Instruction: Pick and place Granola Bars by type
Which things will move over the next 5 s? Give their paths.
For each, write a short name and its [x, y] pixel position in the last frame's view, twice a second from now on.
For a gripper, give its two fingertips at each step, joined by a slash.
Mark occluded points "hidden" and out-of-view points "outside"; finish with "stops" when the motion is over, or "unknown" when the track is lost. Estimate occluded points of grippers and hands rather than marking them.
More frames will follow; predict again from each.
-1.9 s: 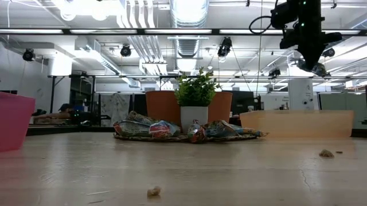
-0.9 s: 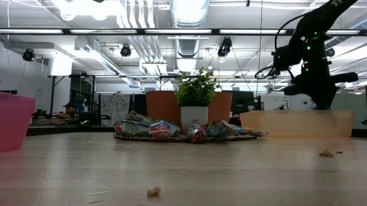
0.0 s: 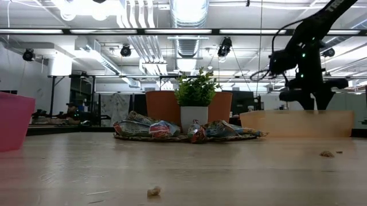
brown and teal granola bar: [219, 129] [219, 129] [219, 129] [219, 129] [219, 129] [219, 129] [219, 129] [219, 129] [220, 127] [222, 123] [233, 103]
robot's right gripper: [312, 119]/[320, 116] [292, 87]/[304, 90] [253, 45]/[261, 57] [229, 40]/[238, 56] [229, 28]/[242, 37] [217, 53]/[235, 59] [214, 78]/[238, 82] [215, 114]/[239, 112] [216, 142]/[238, 135] [224, 140]/[232, 138] [239, 112]/[240, 112]

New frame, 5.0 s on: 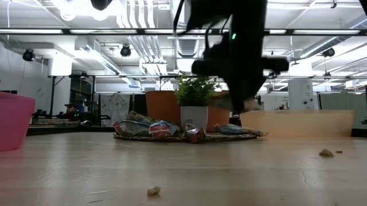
brown and teal granola bar: [233, 103] [258, 57] [255, 58] [260, 68] [277, 89] [291, 106] hidden hidden hidden hidden hidden
robot's right gripper: [239, 112]/[240, 112] [264, 67]/[265, 67] [261, 65]/[262, 65] [267, 72]/[267, 72] [283, 83]/[283, 83] [305, 113]/[306, 113] [317, 130]/[317, 129] [310, 128]/[317, 126] [274, 84]/[285, 86] [254, 48]/[268, 55] [242, 6]/[253, 26]

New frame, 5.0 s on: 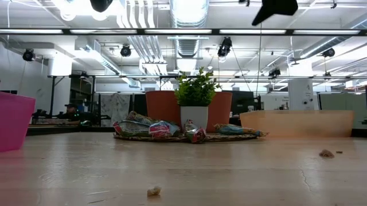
blue and orange granola bar: [240, 130] [240, 130] [240, 130] [240, 130] [240, 131] [240, 130] [238, 127] [238, 123] [252, 117] [265, 110] [275, 105]
robot's right gripper: [242, 6]/[253, 26] [220, 19]/[230, 37] [222, 75]/[230, 76] [234, 103]/[240, 100] [240, 126]/[246, 122] [240, 136]/[247, 132] [241, 133]/[243, 132] [238, 121]/[238, 121] [242, 104]/[242, 104] [250, 95]/[250, 95] [268, 80]/[268, 80]

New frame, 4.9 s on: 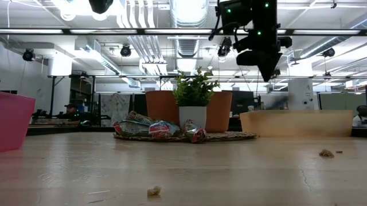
robot's right gripper: [266, 81]/[266, 81] [272, 82]/[272, 82] [270, 82]/[270, 82] [266, 87]/[268, 86] [272, 113]/[274, 108] [274, 123]/[274, 120] [277, 133]/[276, 129] [276, 134]/[276, 133] [268, 120]/[269, 120] [274, 115]/[275, 115] [285, 118]/[286, 117]

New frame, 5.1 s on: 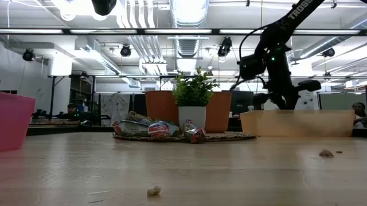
grey printed granola bar: [149, 121] [149, 121] [149, 121] [149, 121] [149, 121] [149, 121] [149, 121] [149, 122] [150, 123] [151, 123] [149, 104]
robot's left gripper: outside outside outside [142, 12]/[147, 1] [145, 51]/[154, 45] [136, 83]/[143, 85] [138, 110]/[143, 117] [143, 117]/[149, 123] [144, 118]/[148, 121] [146, 119]/[146, 119] [141, 100]/[141, 100]
robot's right gripper: [288, 119]/[289, 119] [288, 122]/[291, 121] [276, 116]/[286, 114] [252, 87]/[263, 89] [244, 49]/[252, 60] [246, 24]/[250, 37] [248, 17]/[250, 32] [246, 16]/[248, 31] [246, 16]/[247, 30] stops

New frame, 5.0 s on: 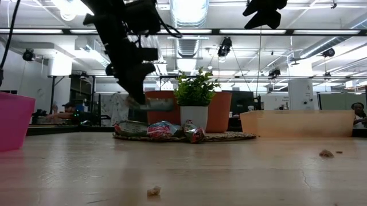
grey printed granola bar: [149, 104] [144, 73] hidden hidden hidden hidden hidden hidden [232, 2] [245, 31] [260, 66]
robot's left gripper: [141, 100]/[141, 100] [136, 70]/[136, 70] [170, 18]/[170, 18] outside outside outside outside outside outside outside outside
robot's right gripper: [244, 16]/[245, 28] [240, 12]/[241, 25] outside outside outside outside outside outside outside [259, 33]/[259, 33] [266, 71]/[266, 71]

